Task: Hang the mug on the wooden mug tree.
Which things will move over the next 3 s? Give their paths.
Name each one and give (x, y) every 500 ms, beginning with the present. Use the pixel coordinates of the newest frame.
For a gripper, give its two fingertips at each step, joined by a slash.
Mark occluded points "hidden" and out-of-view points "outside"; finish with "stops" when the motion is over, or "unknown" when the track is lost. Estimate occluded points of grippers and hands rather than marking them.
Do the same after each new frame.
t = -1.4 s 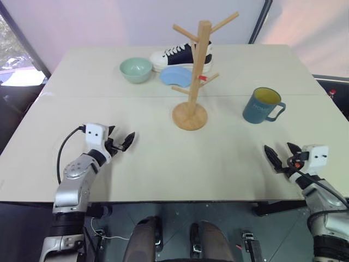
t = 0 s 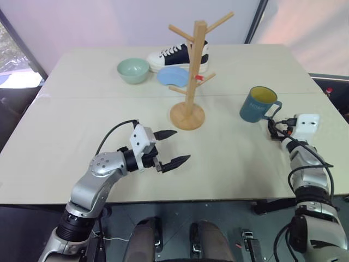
teal mug with yellow interior: (260, 105) (258, 106) (256, 107) (225, 113) (201, 102) (189, 94) (184, 95)
left gripper: (177, 132)/(190, 156) (177, 131)/(190, 155) (176, 131)/(190, 154) (156, 121)/(171, 141) (144, 107)/(160, 128) (142, 103)/(160, 124) (141, 102)/(159, 123)
right gripper: (270, 118)/(288, 119) (268, 117)/(281, 116) (267, 115)/(274, 114) (238, 104)/(240, 101) (213, 84)/(214, 82) (200, 77)/(201, 74) (198, 81)/(207, 62)

